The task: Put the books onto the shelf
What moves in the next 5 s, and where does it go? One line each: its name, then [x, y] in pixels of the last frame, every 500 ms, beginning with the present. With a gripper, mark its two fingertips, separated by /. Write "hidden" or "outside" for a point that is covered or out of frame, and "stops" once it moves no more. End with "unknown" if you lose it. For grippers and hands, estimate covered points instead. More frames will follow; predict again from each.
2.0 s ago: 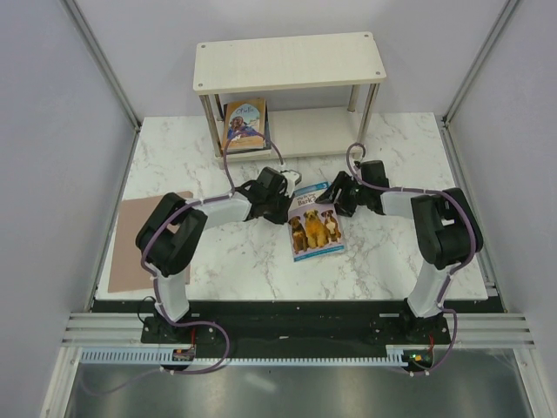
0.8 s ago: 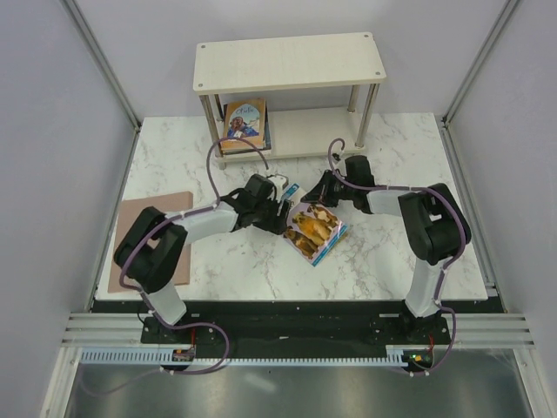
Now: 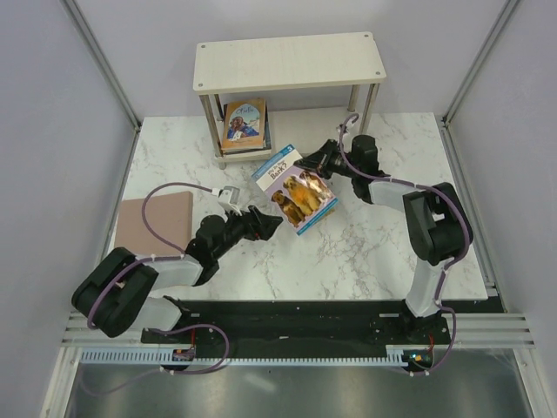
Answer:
dog cover book: [295, 189] [292, 180] [292, 180] [290, 178] [288, 175] [288, 175] [283, 173] [274, 170] [265, 167] [268, 165] [270, 168]
robot's left gripper: [263, 214]/[281, 217] [269, 211]/[286, 214] [270, 201]/[287, 207] [254, 190]/[272, 196] [259, 193]/[274, 198] [238, 188]/[256, 190] [261, 202]/[275, 204] [273, 185]/[282, 190] [269, 182]/[269, 182] [268, 175]/[268, 175] [268, 175]/[268, 175]
robot's right gripper: [297, 164]/[297, 164] [295, 153]/[295, 153] [296, 155]/[296, 155] [293, 151]/[293, 151] [292, 151]/[292, 151] [291, 149]/[291, 149] [290, 148]/[290, 148] [280, 156]/[280, 156] [282, 161]/[289, 164] [308, 170]/[322, 168] [312, 186]/[324, 178]

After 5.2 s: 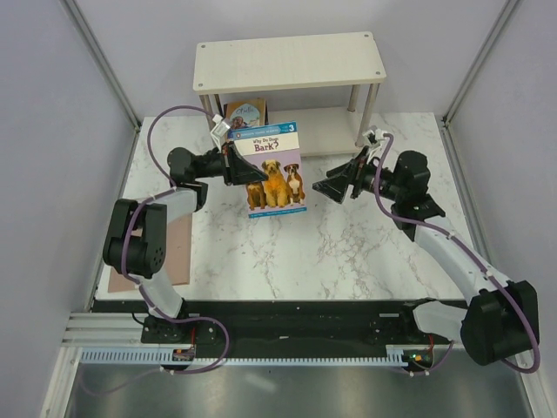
dog cover book: [271, 169] [274, 171] [278, 173] [273, 162] [262, 145] [250, 124] [247, 118] [244, 119] stops
robot's left gripper: [268, 175]/[268, 175] [274, 178]/[274, 178] [276, 179]/[276, 179] [275, 177]/[275, 178] [246, 176]/[251, 180] [227, 185]/[243, 194] [223, 203]/[241, 211] [226, 213]/[244, 220] stops
robot's right gripper: [315, 185]/[327, 174] [304, 203]/[315, 193] [300, 206]/[309, 197] [293, 194]/[293, 194] [280, 168]/[280, 168] [266, 145]/[266, 145] [259, 130]/[259, 130] [257, 132]/[257, 132] [253, 130]/[257, 135] [255, 130]/[263, 136] [279, 149]/[299, 151]

